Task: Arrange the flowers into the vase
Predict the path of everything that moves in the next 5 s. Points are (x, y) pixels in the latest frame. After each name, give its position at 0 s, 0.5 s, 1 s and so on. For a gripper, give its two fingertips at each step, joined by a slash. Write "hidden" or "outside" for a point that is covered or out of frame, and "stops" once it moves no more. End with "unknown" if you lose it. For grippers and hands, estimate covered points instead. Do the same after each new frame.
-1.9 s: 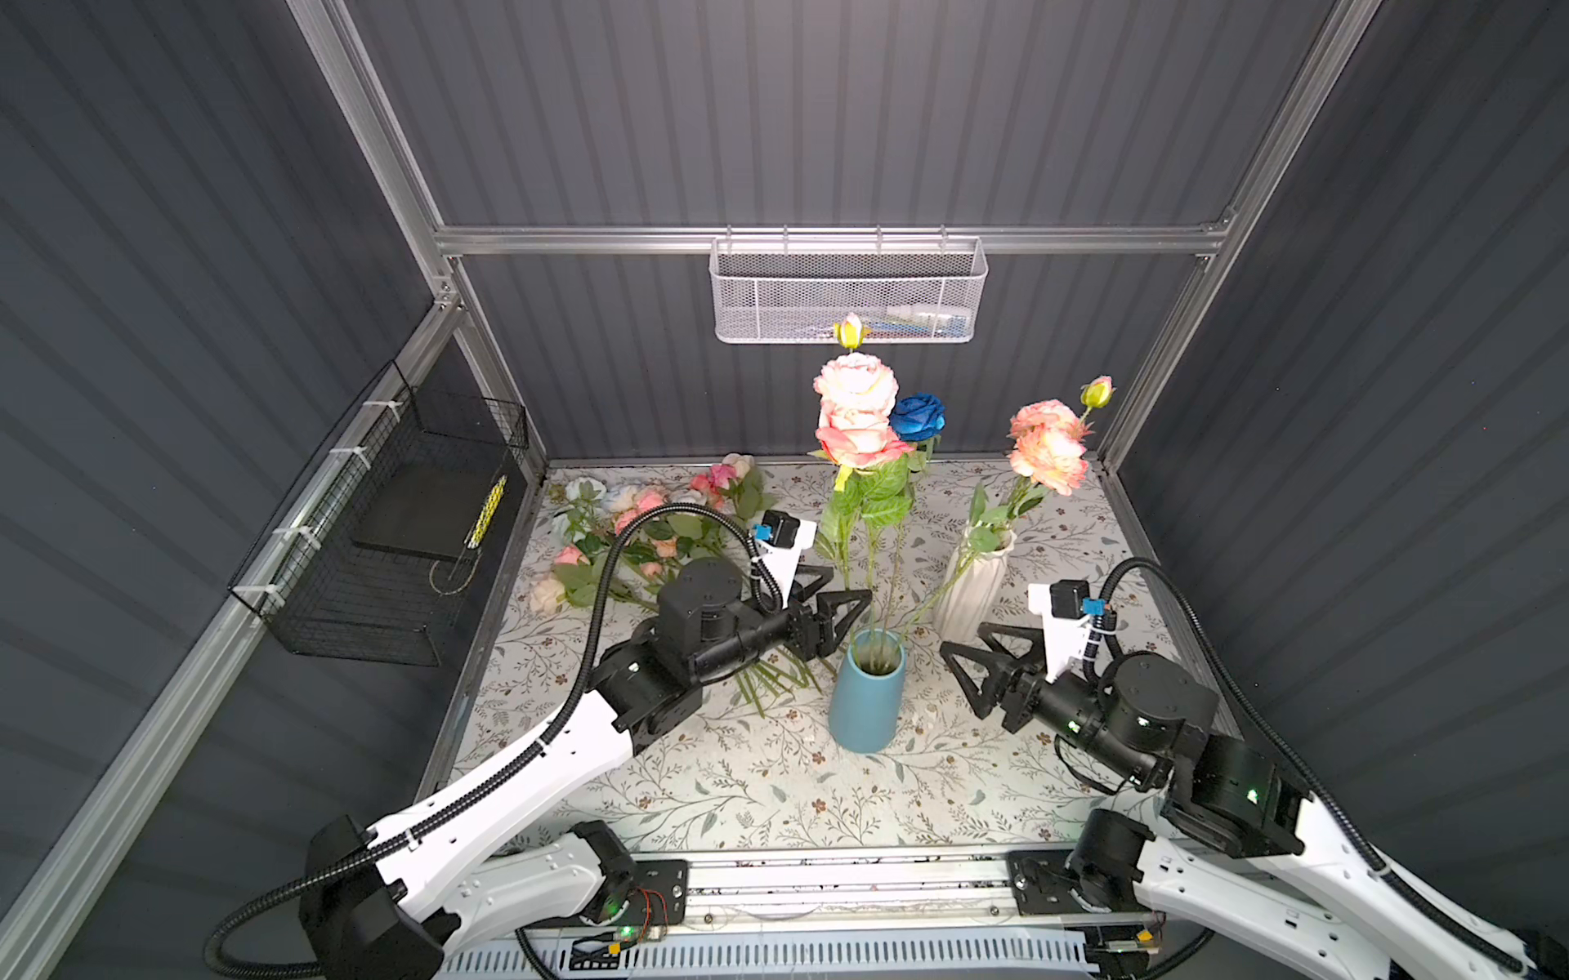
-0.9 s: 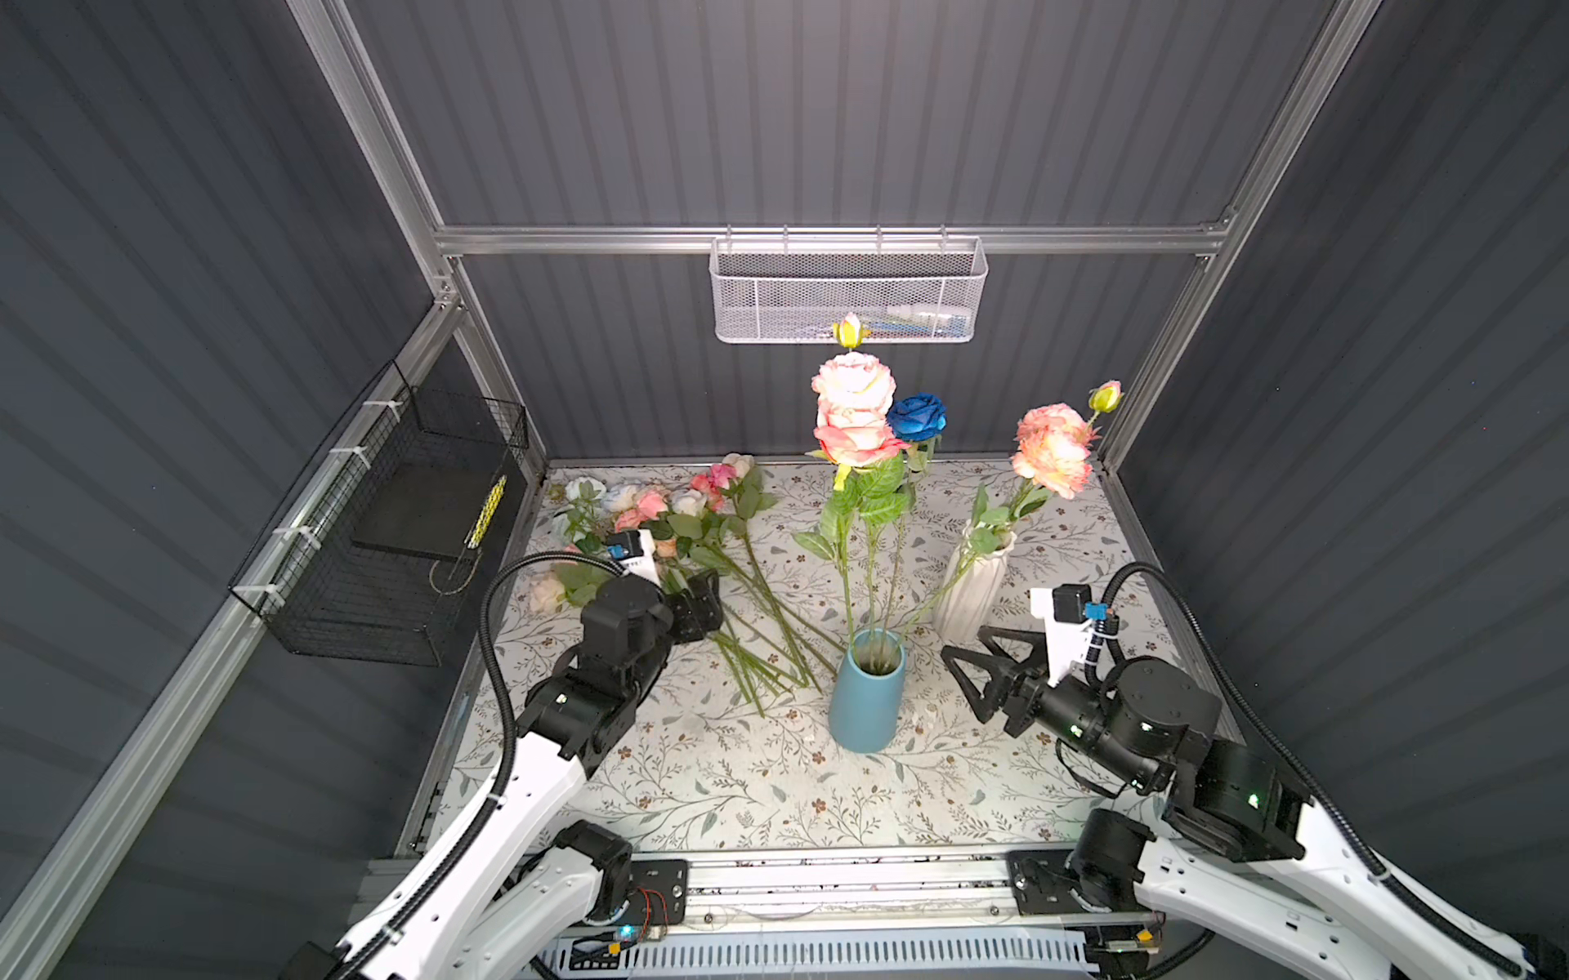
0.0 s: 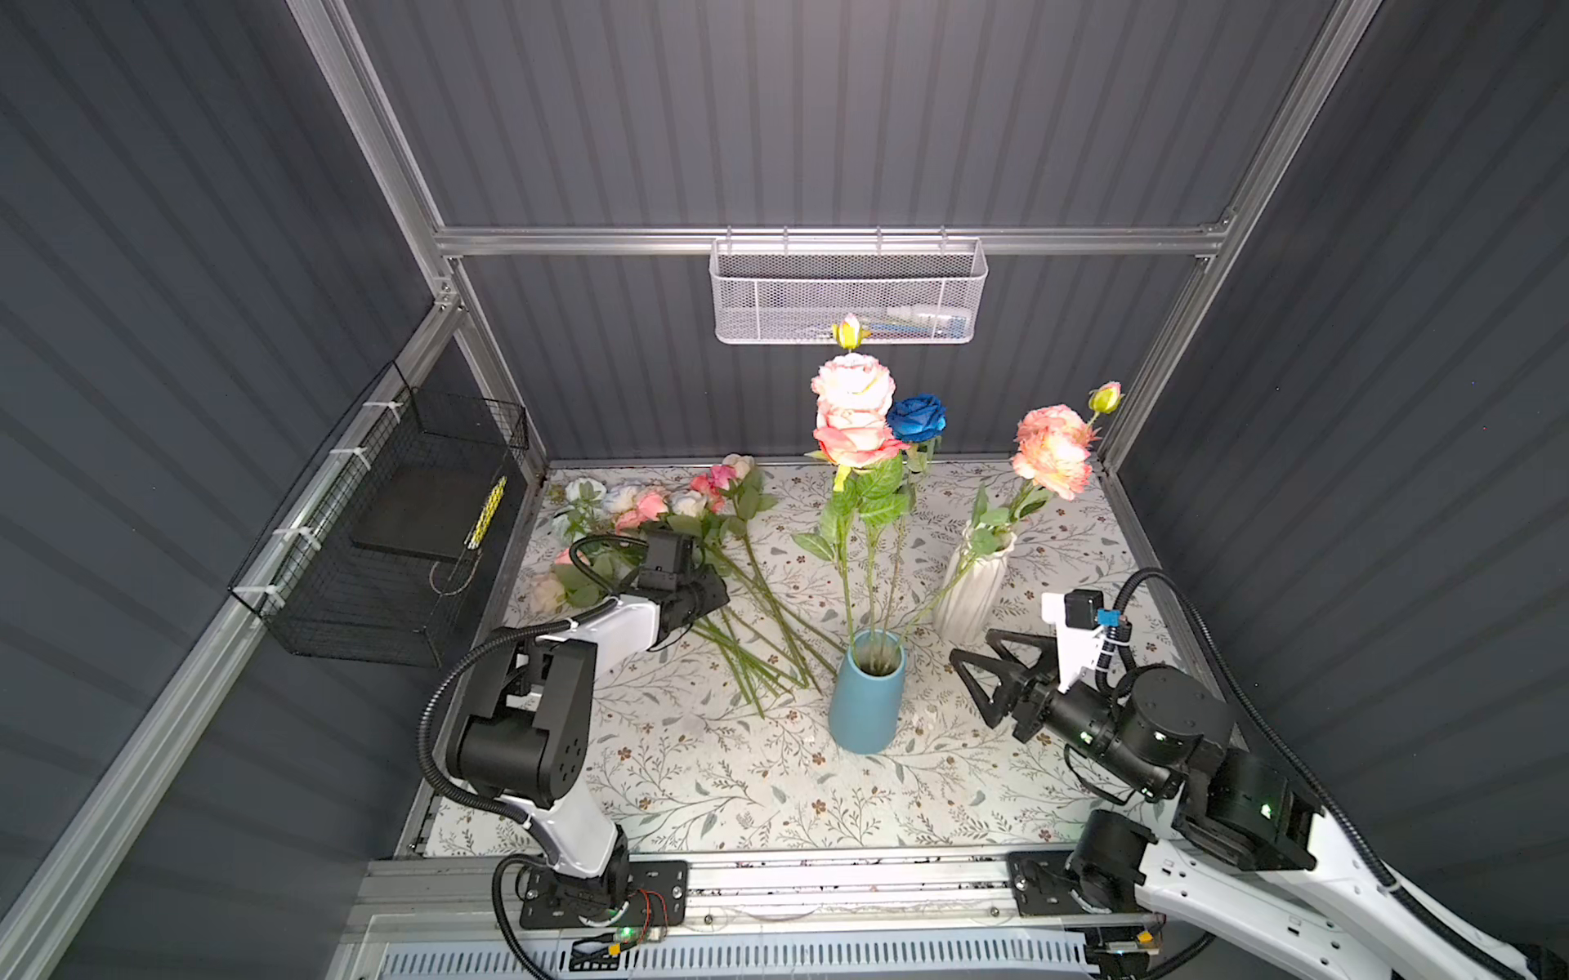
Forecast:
pale pink rose: (696, 593) (696, 593) (697, 589) (699, 575) (689, 573) (664, 519) (632, 500) (668, 514) (721, 515) (786, 508) (852, 500)
robot's left gripper: (699, 595)/(723, 582) (716, 553)/(735, 542) (712, 560)/(725, 552) (709, 532)/(710, 531) (686, 541)/(688, 540) (678, 505)/(680, 505) (679, 514)/(681, 516) (697, 539)/(698, 541) (656, 514)/(692, 549) (633, 560)/(684, 554) (637, 567)/(688, 558)
robot's right gripper: (950, 652)/(985, 633) (948, 652)/(983, 633) (949, 654)/(986, 635) (950, 654)/(987, 635) (954, 657)/(990, 638) (935, 668)/(959, 634) (754, 704)/(774, 644) (700, 675)/(706, 654) (787, 658)/(788, 654) (925, 589)/(928, 585) (896, 572)/(900, 569)

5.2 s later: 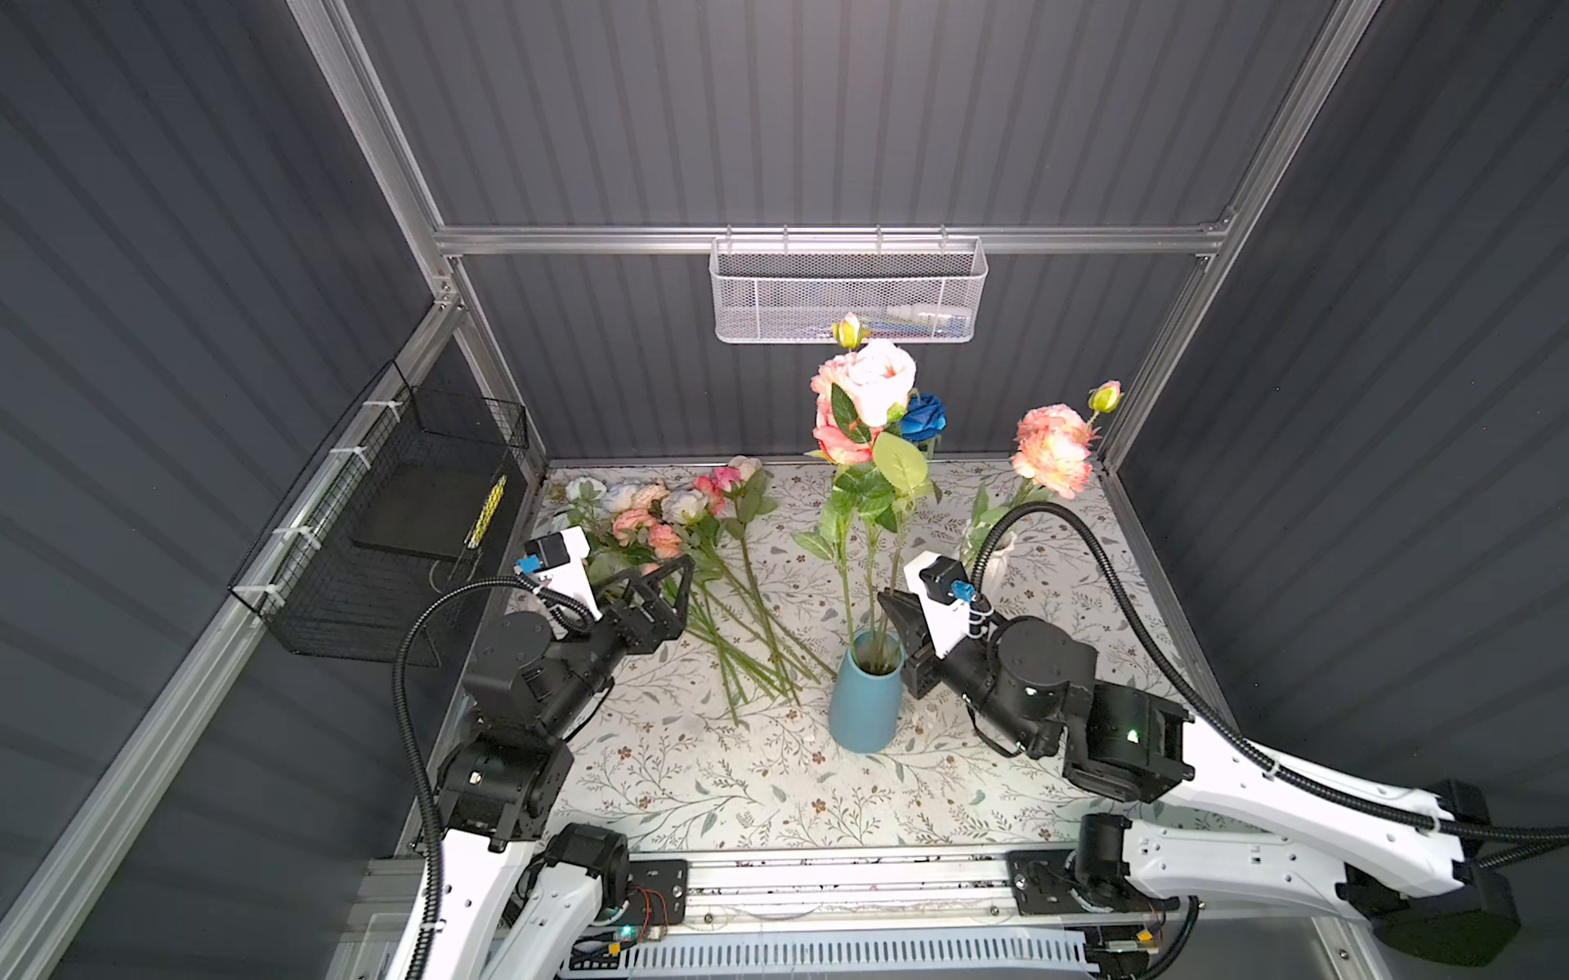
pale pink rose: (878, 497) (860, 583) stops
white rose: (738, 586) (738, 586) (738, 586) (738, 586) (738, 586) (737, 587) (730, 587) (713, 570) (696, 579) (689, 639) (693, 709)
robot's left gripper: (639, 570)/(691, 560) (651, 583)/(700, 569) (677, 600)/(710, 585) (701, 607)/(723, 597) (729, 580)/(746, 572) (727, 578)/(737, 574) (725, 565)/(727, 564) (703, 538)/(704, 538) (677, 531)/(679, 530) (683, 632)/(685, 632) (688, 692)/(691, 691)
robot's right gripper: (880, 595)/(884, 591) (883, 639)/(916, 618) (892, 655)/(927, 631) (896, 657)/(931, 633) (902, 658)/(938, 635) (910, 659)/(947, 637) (910, 660)/(947, 637) (915, 659)/(951, 636) (888, 680)/(919, 648) (834, 718)/(861, 677) (836, 715)/(864, 674)

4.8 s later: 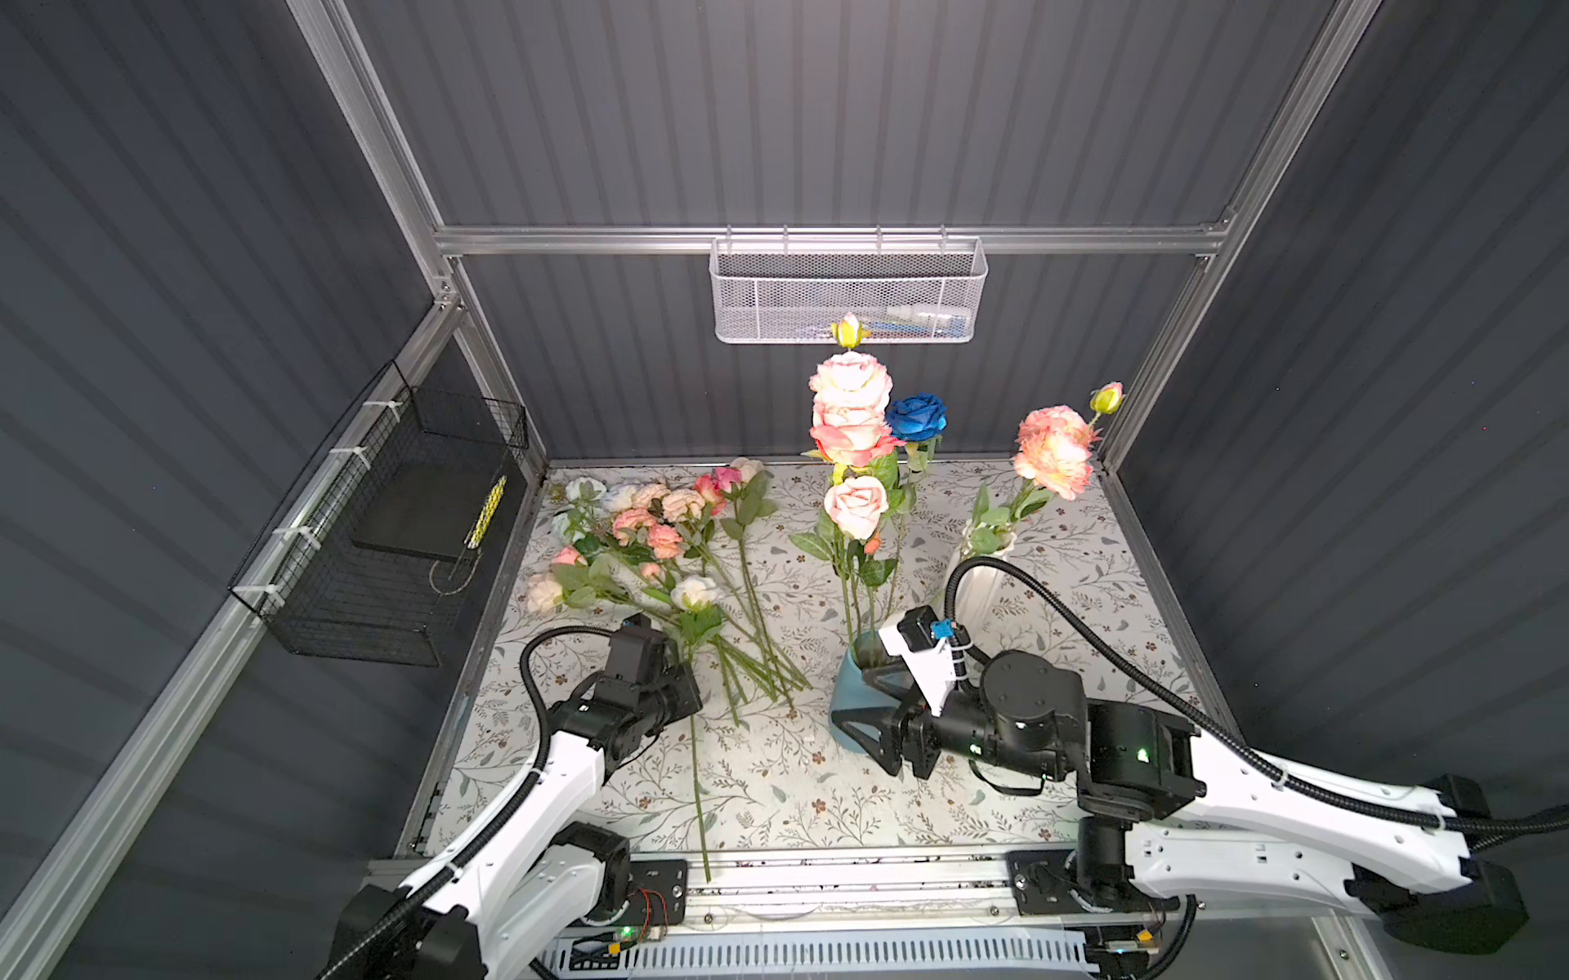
white rose: (694, 706) (691, 713) (691, 711) (689, 698) (655, 566) (645, 514) (675, 523) (751, 512) (869, 503) (929, 511) (892, 567)
robot's left gripper: (688, 687)/(689, 686) (681, 700)/(701, 692) (684, 685)/(695, 681) (680, 671)/(683, 670) (651, 546)/(654, 545) (666, 516)/(668, 518) (710, 532)/(710, 535) (705, 512)/(716, 574) (658, 545)/(703, 574) (667, 581)/(717, 586) (674, 588)/(722, 589)
robot's right gripper: (834, 717)/(862, 677) (840, 712)/(869, 671) (842, 710)/(872, 670) (848, 709)/(878, 669) (855, 703)/(883, 655) (792, 710)/(814, 647) (718, 688)/(738, 632) (743, 657)/(744, 652) (892, 614)/(894, 609) (887, 588)/(891, 585) (878, 618)/(889, 611)

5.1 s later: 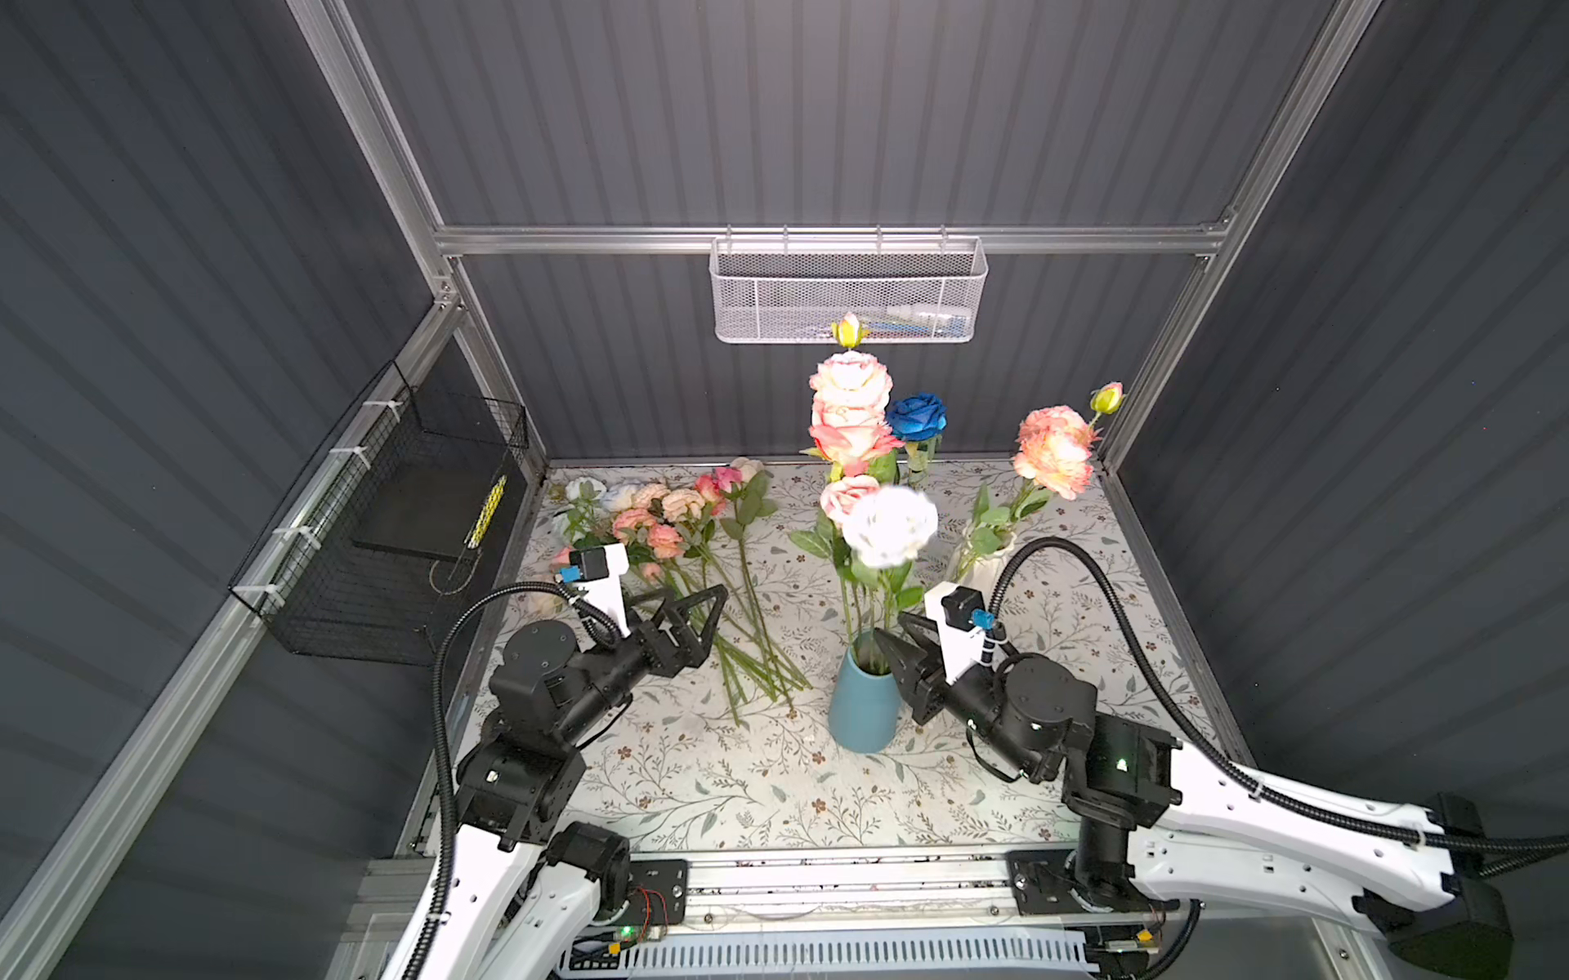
white rose: (885, 590) (895, 632) stops
cream peony stem with two blooms and a bud: (704, 588) (704, 588) (704, 588) (704, 588) (703, 587) (699, 583) (682, 551) (657, 489) (632, 426) (641, 417) (649, 408)
robot's left gripper: (676, 590)/(724, 590) (679, 598)/(727, 589) (693, 625)/(723, 611) (696, 596)/(716, 588) (703, 575)/(725, 566) (718, 570)/(723, 568) (705, 538)/(708, 536) (661, 472)/(664, 471) (666, 459)/(669, 459) (688, 523)/(690, 525) (690, 527)/(692, 530)
robot's right gripper: (874, 632)/(898, 615) (893, 655)/(931, 629) (909, 667)/(945, 643) (924, 671)/(958, 649) (926, 673)/(962, 651) (932, 674)/(968, 652) (935, 673)/(971, 652) (934, 674)/(971, 652) (937, 671)/(973, 649) (939, 685)/(962, 648) (791, 726)/(803, 654)

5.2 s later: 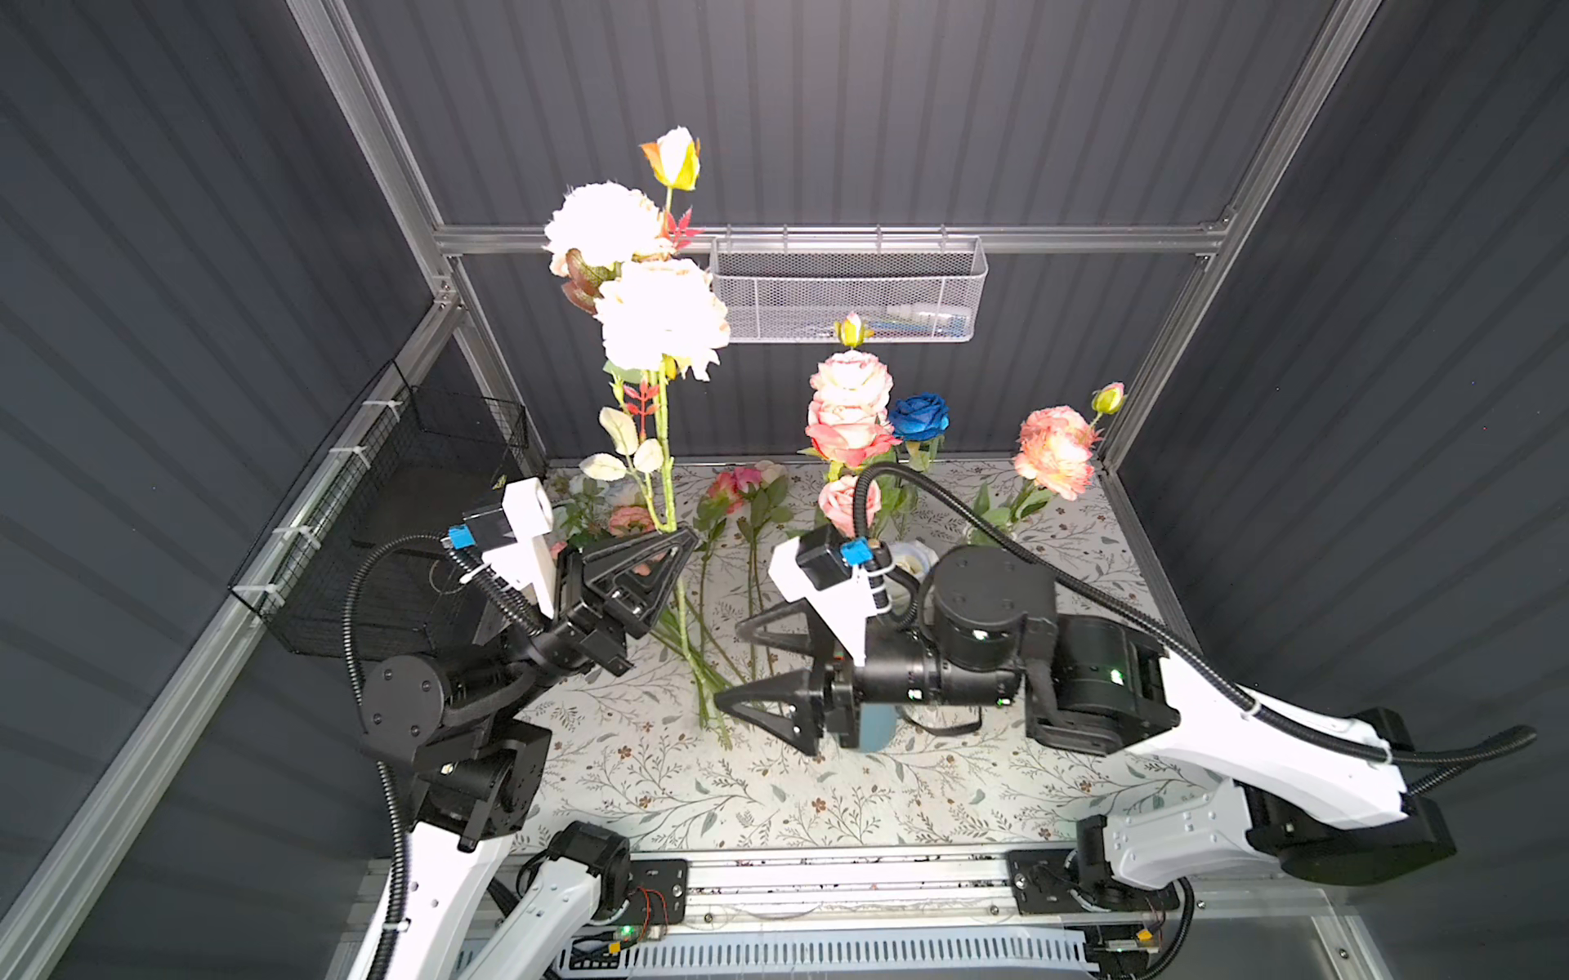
cream peony stem with two blooms and a bud: (652, 404) (680, 416) (709, 429) (873, 441) (1084, 480) (1103, 486) (1016, 512) (986, 544) (964, 576) stops
robot's left gripper: (694, 526)/(695, 530) (712, 543)/(711, 547) (724, 522)/(709, 579) (598, 525)/(643, 549) (607, 569)/(665, 558) (614, 575)/(671, 562) (616, 576)/(673, 563) (626, 578)/(683, 564) (634, 582)/(690, 567) (666, 617)/(708, 600) (686, 612)/(715, 600)
robot's right gripper: (720, 705)/(738, 636) (686, 659)/(696, 619) (691, 637)/(692, 633) (813, 649)/(814, 645) (941, 654)/(942, 650) (945, 598)/(948, 595) (902, 593)/(905, 590) (894, 639)/(898, 636) (900, 668)/(932, 642) (924, 681)/(957, 656) (933, 685)/(964, 662)

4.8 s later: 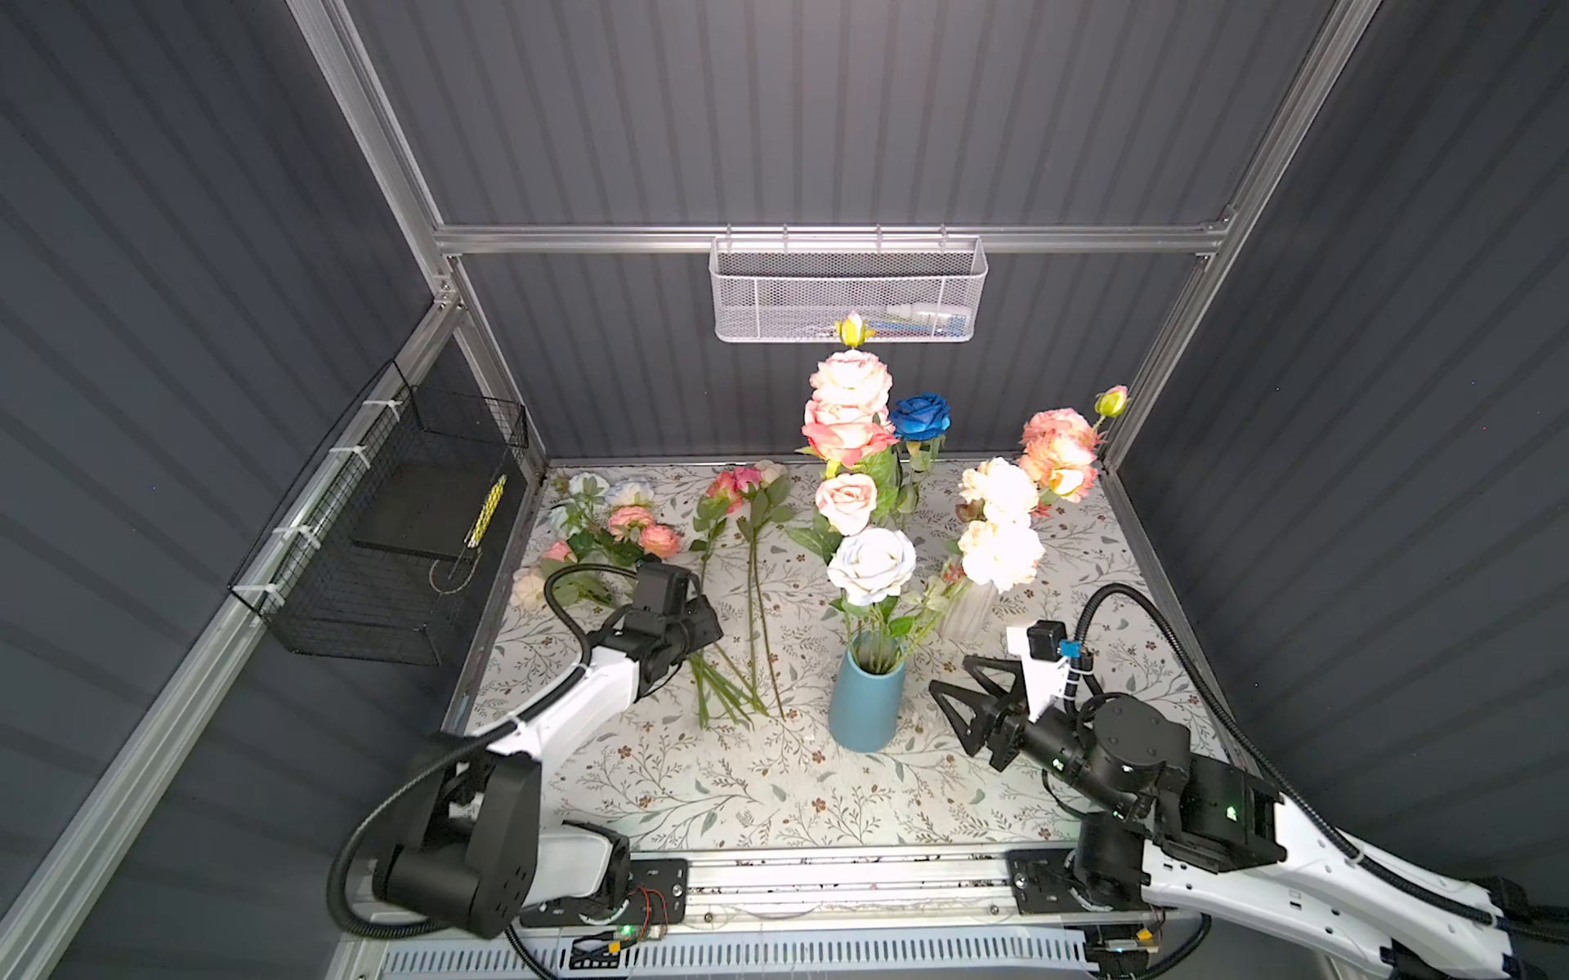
coral pink rose: (709, 588) (709, 588) (703, 583) (690, 557) (687, 527) (681, 520) (698, 498) (752, 495) (831, 495) (904, 500) (954, 517)
robot's left gripper: (680, 628)/(713, 614) (686, 582)/(711, 574) (699, 579)/(701, 578) (689, 537)/(691, 536) (680, 537)/(683, 537) (686, 545)/(688, 546) (712, 542)/(713, 543) (732, 547)/(733, 550) (745, 531)/(750, 579) (670, 543)/(713, 561) (675, 562)/(723, 566)
robot's right gripper: (930, 685)/(962, 661) (941, 687)/(973, 665) (946, 685)/(979, 663) (948, 683)/(982, 662) (951, 683)/(984, 660) (949, 694)/(965, 654) (774, 711)/(790, 655) (706, 686)/(718, 651) (723, 658)/(725, 654) (847, 646)/(849, 642) (888, 612)/(891, 609)

